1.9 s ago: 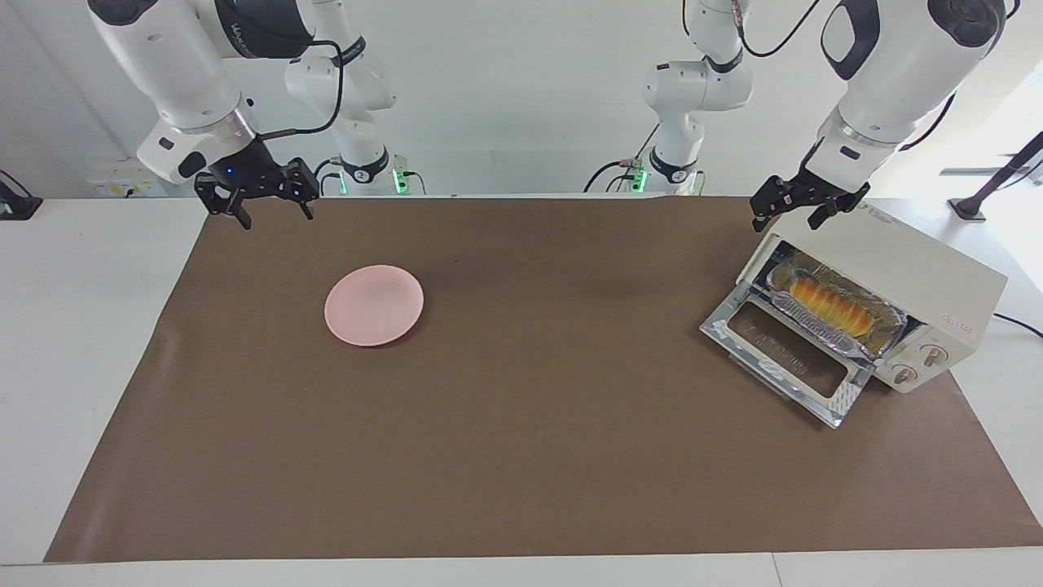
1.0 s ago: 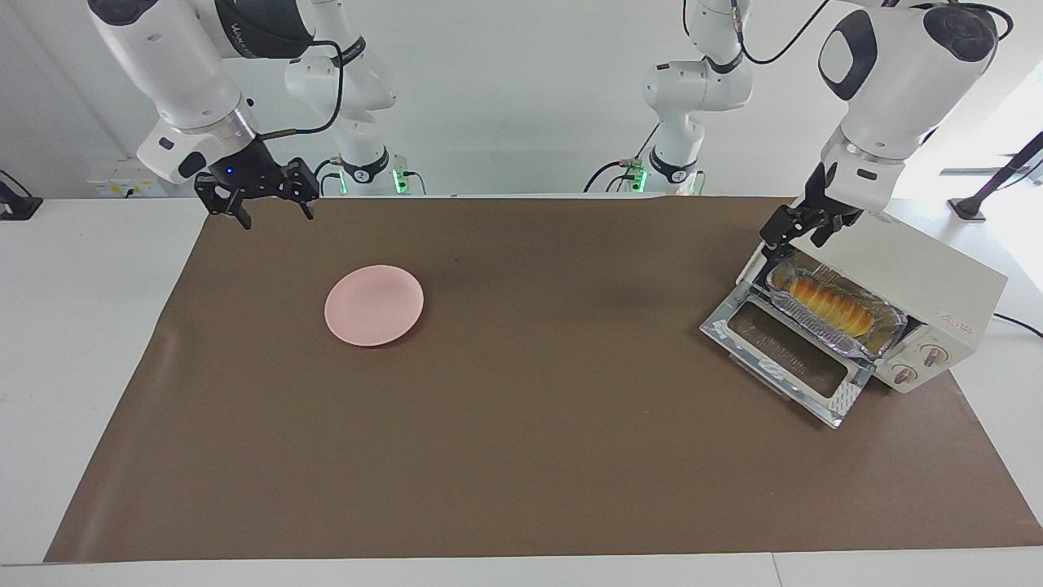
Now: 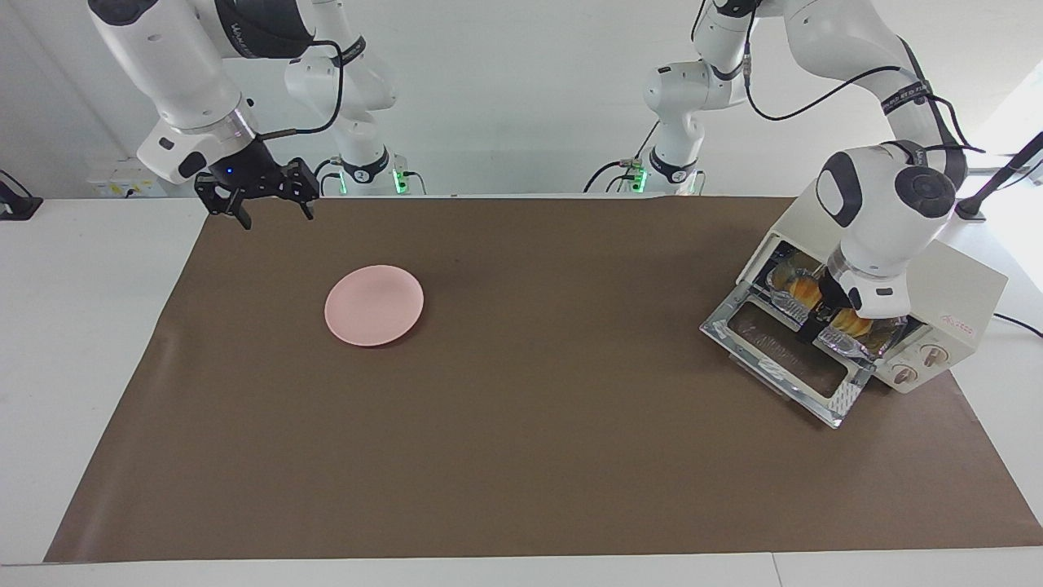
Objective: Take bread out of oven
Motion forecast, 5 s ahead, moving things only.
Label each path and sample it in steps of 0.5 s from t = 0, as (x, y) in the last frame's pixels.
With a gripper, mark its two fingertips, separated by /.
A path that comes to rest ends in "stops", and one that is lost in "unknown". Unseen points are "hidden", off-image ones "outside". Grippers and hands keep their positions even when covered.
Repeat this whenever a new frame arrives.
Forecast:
foil tray: (833, 308) (824, 316) (794, 330) (731, 337) (573, 318) (567, 321) stops
yellow ridged bread loaf: (831, 305) (822, 314) (792, 332) (729, 342) (571, 323) (566, 326) stops
robot's left gripper: (804, 344)/(826, 313) (796, 343)/(806, 328) (762, 345)/(763, 345) (610, 334)/(611, 334) (536, 318)/(537, 318) (523, 330)/(546, 328) (599, 318)/(643, 306) (745, 266)/(788, 252) (770, 216)/(816, 205) (766, 228)/(812, 218) (768, 224)/(818, 220)
robot's right gripper: (250, 224)/(308, 216) (250, 224)/(308, 216) (250, 224)/(308, 216) (250, 224)/(307, 216) (252, 224)/(309, 216) (254, 224)/(311, 216) (306, 238)/(360, 234) (442, 281)/(491, 280) (500, 326)/(546, 328) (510, 342)/(544, 344) (534, 339)/(535, 339)

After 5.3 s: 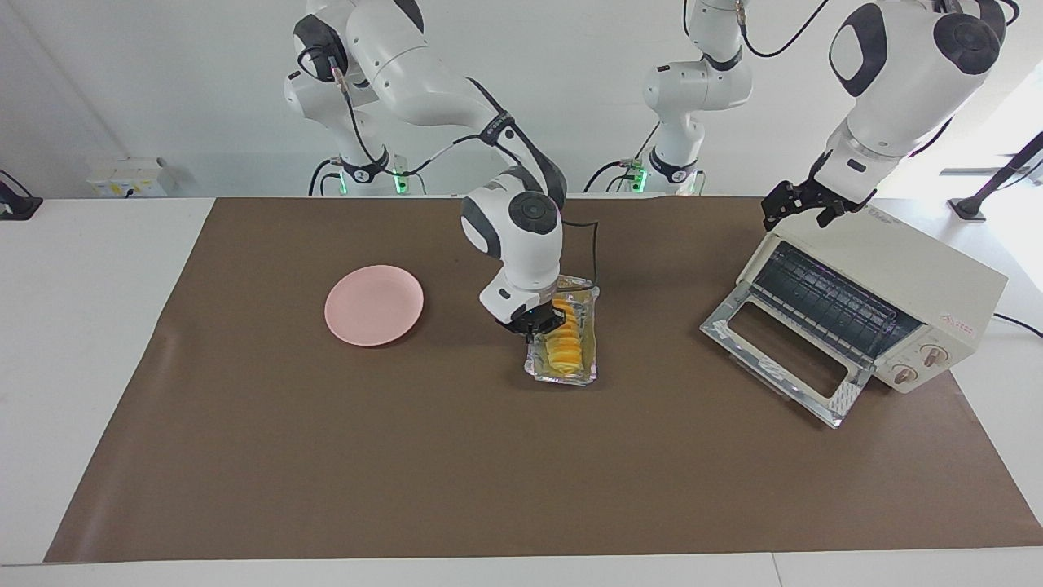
foil tray: (562, 331) (480, 374) (395, 415) (385, 417) stops
yellow ridged bread loaf: (562, 336) (482, 377) (401, 419) (390, 421) (393, 421) (389, 422) (389, 422) (387, 420) (385, 388) (382, 314) (386, 303)
robot's right gripper: (529, 342)/(530, 342) (444, 385)/(444, 385) (354, 432)/(355, 432) (343, 436)/(362, 429) (341, 421)/(390, 402) (353, 419)/(402, 402) (362, 424)/(406, 409) (378, 419)/(388, 415) (366, 383)/(374, 380) (376, 302)/(384, 300) (382, 293)/(389, 291)

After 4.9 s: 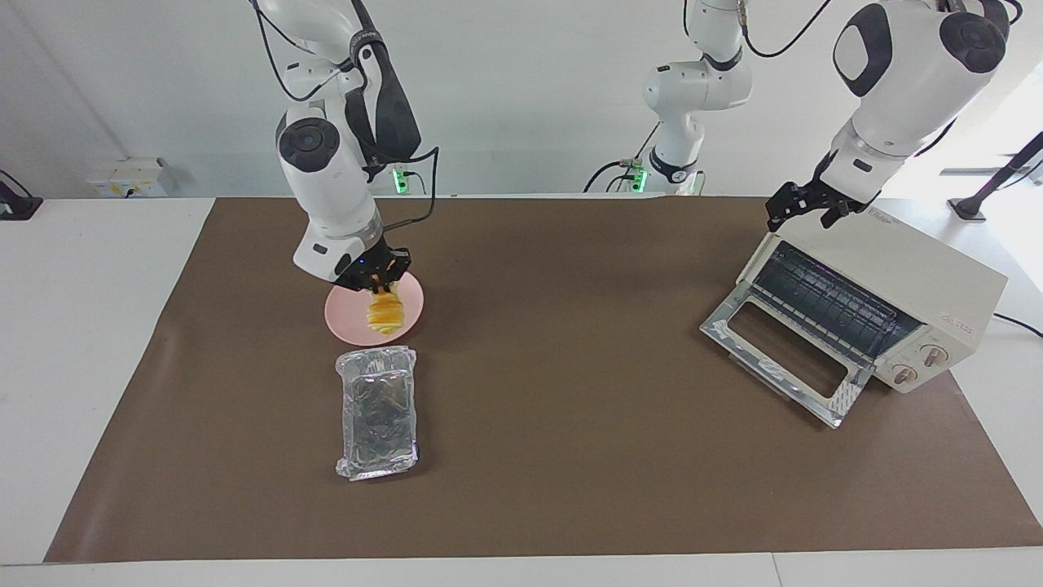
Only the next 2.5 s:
robot's right gripper: (381, 291)/(389, 289) (386, 308)/(393, 306) (375, 308)/(401, 302) (327, 287)/(376, 278) (272, 232)/(328, 223) (252, 223)/(309, 215)

